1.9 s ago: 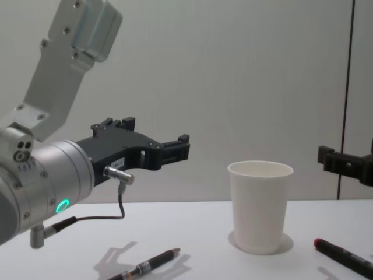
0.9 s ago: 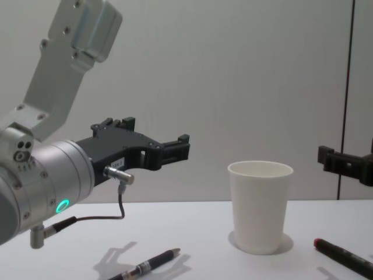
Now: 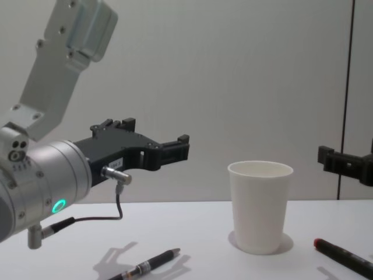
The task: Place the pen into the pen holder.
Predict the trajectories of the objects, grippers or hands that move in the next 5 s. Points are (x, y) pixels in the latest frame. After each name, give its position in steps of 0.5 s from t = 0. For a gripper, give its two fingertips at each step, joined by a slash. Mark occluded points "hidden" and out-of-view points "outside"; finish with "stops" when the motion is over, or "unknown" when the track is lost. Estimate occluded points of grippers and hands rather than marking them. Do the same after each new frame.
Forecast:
left gripper: (131, 124)/(185, 142) (128, 131)/(182, 148) (131, 142)/(183, 162) (126, 166)/(177, 187) (112, 192)/(161, 209) (105, 213)/(153, 231) (104, 231)/(150, 250) (104, 249)/(148, 269) (103, 259)/(146, 278) (103, 260)/(146, 279) (106, 262)/(151, 279)

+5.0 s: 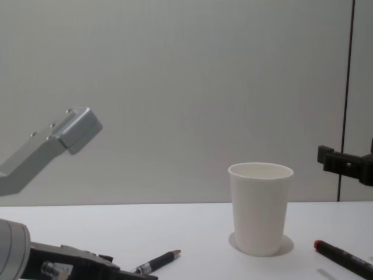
black pen with silver tip: (142, 268) (142, 268) (142, 268) (142, 268) (142, 268) (142, 268) (142, 268) (142, 268) (142, 270) (140, 267) (132, 256)
left gripper: (106, 262)/(151, 279) (110, 264)/(156, 279) (113, 264)/(158, 279) (113, 264)/(157, 279) (111, 264)/(156, 279) (111, 263)/(154, 279) (112, 263)/(151, 279) (116, 264)/(149, 279) (125, 267)/(146, 279) (129, 265)/(140, 273) (122, 251)/(132, 258)

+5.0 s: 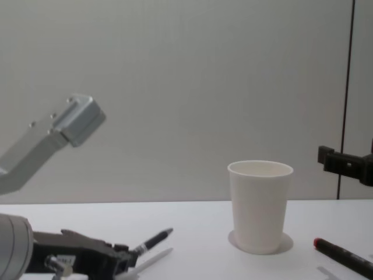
black pen with silver tip: (132, 256) (124, 212) (133, 166) (160, 136) (206, 132) (235, 136) (245, 138) (248, 138) stops
left gripper: (122, 251)/(132, 258) (117, 208)/(126, 213) (124, 162)/(135, 167) (148, 133)/(160, 138) (193, 128)/(205, 135) (222, 132)/(234, 140) (231, 134)/(243, 142) (234, 135)/(246, 143) stops
right gripper: (323, 155)/(372, 146) (323, 155)/(372, 146) (323, 155)/(372, 146) (323, 155)/(372, 146) (323, 155)/(372, 146) (323, 155)/(372, 146) (321, 153)/(372, 145) (322, 138)/(372, 141) (328, 119)/(366, 141) (335, 101)/(360, 141) (309, 96)/(331, 142)

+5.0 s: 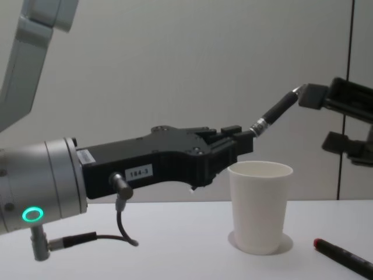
black pen with silver tip: (248, 138) (248, 138) (248, 138) (248, 138) (248, 138) (249, 139) (251, 142) (252, 143) (258, 140) (278, 123) (298, 92)
left gripper: (235, 135)/(247, 143) (235, 135)/(247, 143) (235, 135)/(247, 143) (235, 135)/(247, 143) (235, 135)/(247, 143) (235, 135)/(248, 143) (233, 134)/(253, 145) (228, 133)/(260, 148) (220, 130)/(268, 152) stops
right gripper: (309, 96)/(331, 142) (277, 92)/(302, 136) (256, 93)/(284, 136) (238, 96)/(268, 135) (236, 104)/(258, 131) (235, 111)/(250, 128) (236, 114)/(247, 126) (237, 115)/(245, 124) (243, 113)/(250, 122) (262, 97)/(268, 105) (280, 70)/(287, 75)

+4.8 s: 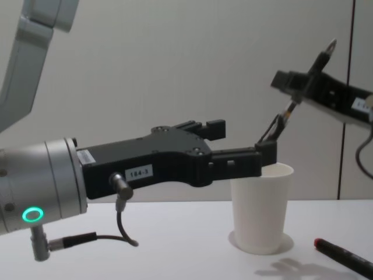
black pen with silver tip: (295, 103) (302, 76) (290, 91) (276, 117) (268, 152) (263, 201) stops
left gripper: (218, 129)/(269, 152) (218, 129)/(269, 152) (218, 129)/(269, 152) (218, 129)/(269, 152) (218, 129)/(269, 152) (218, 129)/(269, 152) (218, 129)/(269, 152) (218, 129)/(269, 152) (214, 130)/(265, 152) (194, 131)/(246, 152) (169, 130)/(222, 149)
right gripper: (278, 80)/(284, 86) (283, 55)/(291, 59) (272, 72)/(281, 72) (258, 98)/(268, 95) (249, 121)/(261, 117) (239, 129)/(265, 122) (243, 116)/(278, 109) (247, 103)/(290, 97) (255, 101)/(303, 94) (285, 125)/(336, 118) (316, 148)/(367, 140)

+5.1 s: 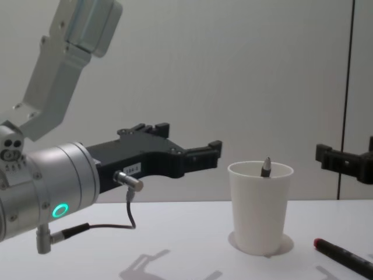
left gripper: (164, 130)/(217, 149) (149, 127)/(203, 146) (134, 125)/(188, 142) (130, 124)/(185, 141) stops
right gripper: (322, 153)/(372, 145) (323, 154)/(372, 145) (323, 154)/(372, 146) (333, 156)/(372, 147) (350, 157)/(372, 149) (364, 157)/(372, 150) outside outside outside (350, 246)/(372, 235) (338, 261)/(372, 247)

